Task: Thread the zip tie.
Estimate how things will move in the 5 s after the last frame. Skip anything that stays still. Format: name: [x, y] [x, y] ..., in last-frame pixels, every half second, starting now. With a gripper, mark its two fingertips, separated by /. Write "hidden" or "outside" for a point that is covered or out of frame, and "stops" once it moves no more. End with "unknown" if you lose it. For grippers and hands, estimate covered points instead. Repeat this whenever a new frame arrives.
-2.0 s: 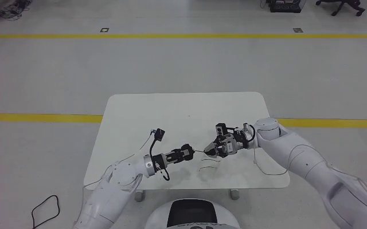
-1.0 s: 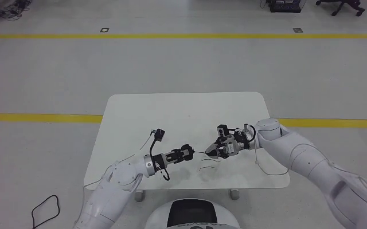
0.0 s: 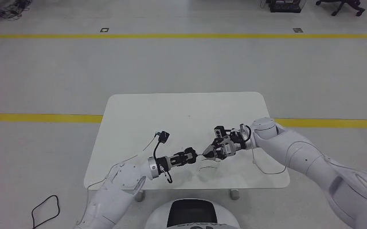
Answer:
black zip tie: [204, 155] [201, 150] [193, 147] [186, 143] [180, 141] [181, 143] [184, 140] [185, 138] [184, 139] [186, 140] [187, 142]
robot's left gripper: [196, 153]/[196, 153] [192, 148]/[192, 148] [182, 145]/[182, 145] [182, 146]/[182, 145] [177, 146]/[177, 146] [178, 146]/[178, 146] [184, 144]/[184, 144] [185, 141]/[185, 141] [183, 142]/[183, 142] [187, 145]/[187, 145] [190, 147]/[190, 147]
robot's right gripper: [202, 154]/[202, 154] [200, 147]/[205, 161] [205, 139]/[211, 158] [211, 145]/[210, 158] [216, 156]/[211, 165] [215, 154]/[209, 164] [222, 139]/[205, 156] [219, 137]/[203, 155] [217, 132]/[196, 155] [201, 139]/[192, 151] [195, 143]/[192, 148]

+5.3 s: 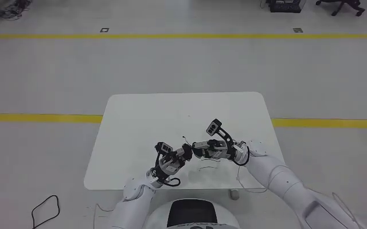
black zip tie: [188, 143] [188, 144] [188, 146] [190, 146] [192, 147] stops

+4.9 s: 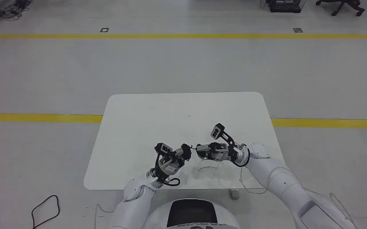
robot's left gripper: [189, 147]/[189, 146] [189, 147]/[189, 146] [189, 147]/[189, 146] [189, 147]/[189, 146] [189, 147]/[189, 146] [189, 147]/[189, 146] [189, 147]/[189, 146] [189, 147]/[189, 146] [189, 147]/[189, 146] [189, 147]/[189, 146] [182, 140]/[182, 140]
robot's right gripper: [195, 148]/[195, 149] [196, 148]/[196, 149] [196, 148]/[195, 149] [196, 149]/[195, 149] [195, 149]/[195, 149] [195, 148]/[195, 149] [195, 148]/[195, 148] [195, 148]/[195, 149] [195, 149]/[195, 149] [199, 139]/[193, 155] [214, 129]/[201, 150]

